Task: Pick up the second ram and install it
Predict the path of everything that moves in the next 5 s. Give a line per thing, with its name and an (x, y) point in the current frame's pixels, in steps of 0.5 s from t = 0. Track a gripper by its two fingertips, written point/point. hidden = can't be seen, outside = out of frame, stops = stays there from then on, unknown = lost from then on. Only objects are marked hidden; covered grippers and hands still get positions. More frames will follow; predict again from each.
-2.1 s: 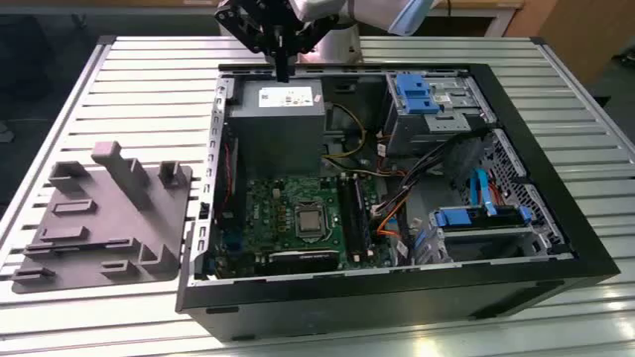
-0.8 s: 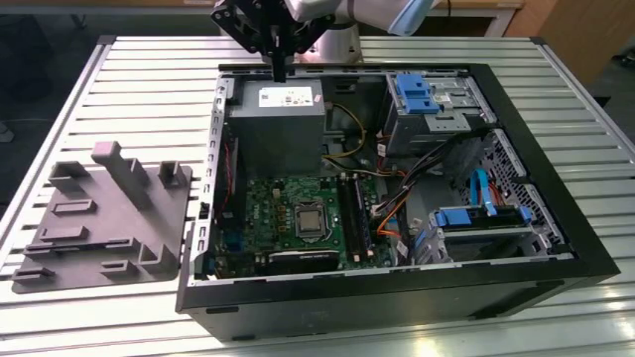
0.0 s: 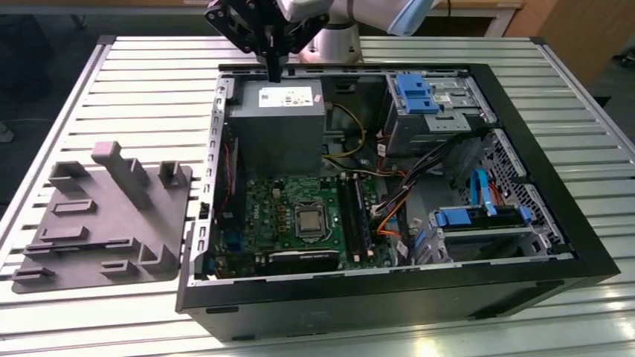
gripper: (277, 81)/(276, 81) (274, 81)/(274, 81) (273, 81)/(273, 81) (272, 81)/(272, 81) (271, 82)/(271, 82) (270, 82)/(269, 82) (268, 82)/(268, 82) (266, 82)/(265, 82) (263, 82)/(262, 82) (260, 82)/(259, 82) (258, 82)/(257, 82)

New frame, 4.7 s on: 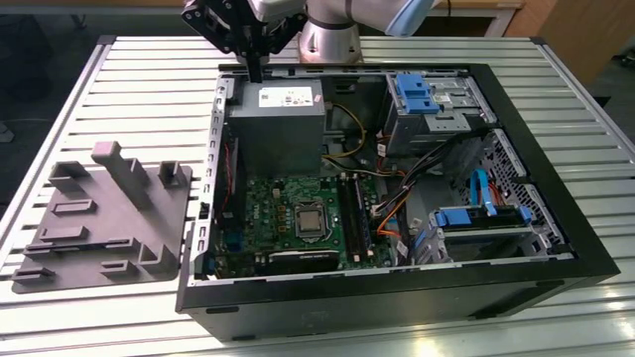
gripper: (259, 82)/(258, 82) (257, 82)/(257, 82) (255, 82)/(255, 82) (253, 82)/(253, 82) (251, 82)/(250, 82) (248, 82)/(247, 82) (245, 82)/(244, 82) (241, 82)/(240, 82) (238, 82)/(237, 82) (235, 82)/(234, 82) (231, 83)/(231, 83)

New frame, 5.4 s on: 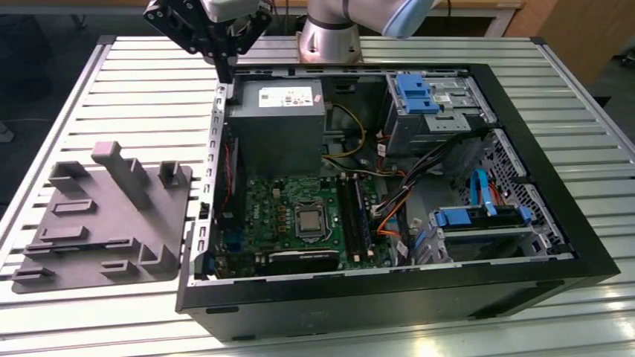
gripper: (229, 83)/(228, 83) (227, 83)/(226, 83) (224, 83)/(223, 83) (221, 83)/(221, 83) (218, 83)/(218, 83) (214, 83)/(214, 83) (211, 83)/(211, 83) (207, 83)/(207, 83) (204, 83)/(203, 83) (201, 83)/(201, 83) (198, 83)/(198, 83)

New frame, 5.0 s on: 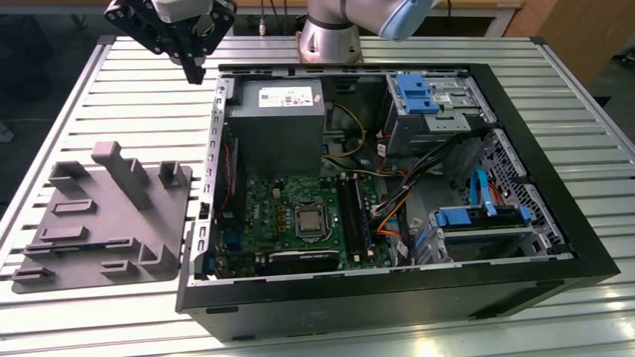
gripper: (198, 83)/(198, 83) (195, 83)/(195, 83) (191, 84)/(191, 84) (188, 84)/(188, 84) (186, 84)/(185, 84) (184, 84)/(183, 84) (181, 84)/(181, 84) (179, 84)/(179, 84) (177, 84)/(176, 84) (174, 84)/(174, 84) (171, 84)/(171, 84)

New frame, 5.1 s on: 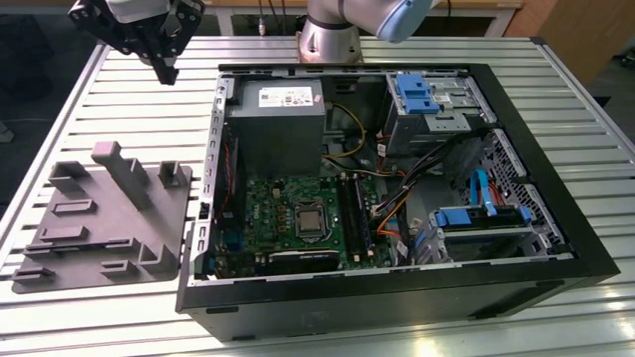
gripper: (171, 84)/(171, 84) (168, 84)/(168, 84) (165, 84)/(165, 84) (162, 84)/(162, 84) (159, 84)/(159, 84) (156, 84)/(156, 84) (153, 85)/(152, 85) (150, 85)/(149, 85) (146, 85)/(146, 85) (143, 85)/(143, 85) (140, 85)/(139, 85)

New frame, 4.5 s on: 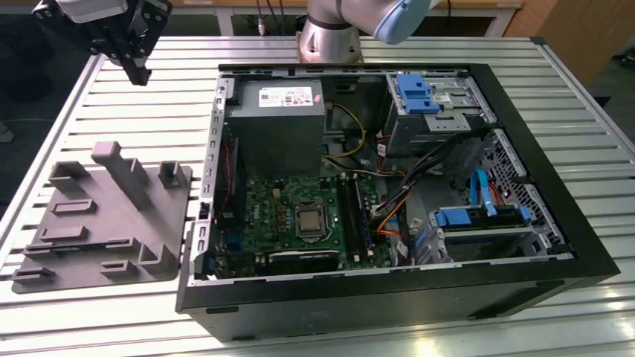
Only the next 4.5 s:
gripper: (143, 85)/(143, 85) (140, 85)/(139, 85) (136, 85)/(136, 85) (133, 85)/(133, 85) (130, 85)/(129, 85) (127, 85)/(127, 85) (125, 85)/(124, 85) (122, 86)/(122, 86) stops

